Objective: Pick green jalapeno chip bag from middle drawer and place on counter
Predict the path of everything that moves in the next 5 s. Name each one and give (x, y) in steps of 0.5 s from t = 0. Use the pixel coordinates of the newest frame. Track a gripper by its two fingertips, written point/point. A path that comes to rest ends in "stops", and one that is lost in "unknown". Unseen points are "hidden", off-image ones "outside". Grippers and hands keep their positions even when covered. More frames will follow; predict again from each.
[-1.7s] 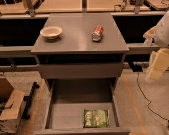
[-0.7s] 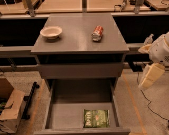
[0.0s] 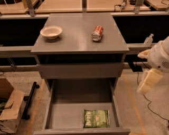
robot gripper: (139, 93)/(138, 56) (127, 102)/(130, 69) (115, 108)/(121, 80) (111, 109)/(118, 81) (106, 110)/(114, 84) (100, 111)/(109, 87) (94, 112)/(104, 91) (93, 115)/(103, 94) (92, 118)/(102, 99) (91, 121)/(101, 103) (90, 123)/(100, 108)

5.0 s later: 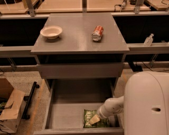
green jalapeno chip bag: (96, 119) (96, 119) (96, 119) (96, 116) (94, 111) (93, 106) (91, 102) (89, 100) (88, 97) (87, 91) (86, 79)
robot gripper: (90, 123)/(100, 108) (91, 122)/(97, 111) (91, 120)/(95, 114) (91, 116)/(93, 114) (91, 110)/(92, 108) (90, 105)/(91, 103) (87, 102)/(89, 99) (85, 99)/(87, 97) (84, 97)/(86, 94) (83, 91)/(86, 88) (82, 79)/(84, 75)

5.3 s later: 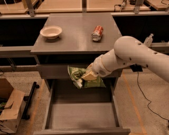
green jalapeno chip bag: (86, 78) (86, 71) (86, 56) (86, 37) (87, 35) (90, 33) (91, 28) (88, 26) (84, 27) (81, 27) (77, 27)
robot gripper: (81, 78)/(84, 74) (81, 71)/(84, 67) (81, 56)/(84, 51) (82, 38)/(85, 33) (82, 35)/(85, 30) (85, 33)/(88, 29) (87, 28)/(90, 25) (85, 26)/(87, 23) (81, 27)/(83, 24) (77, 27)/(80, 25) (74, 27)/(77, 25)

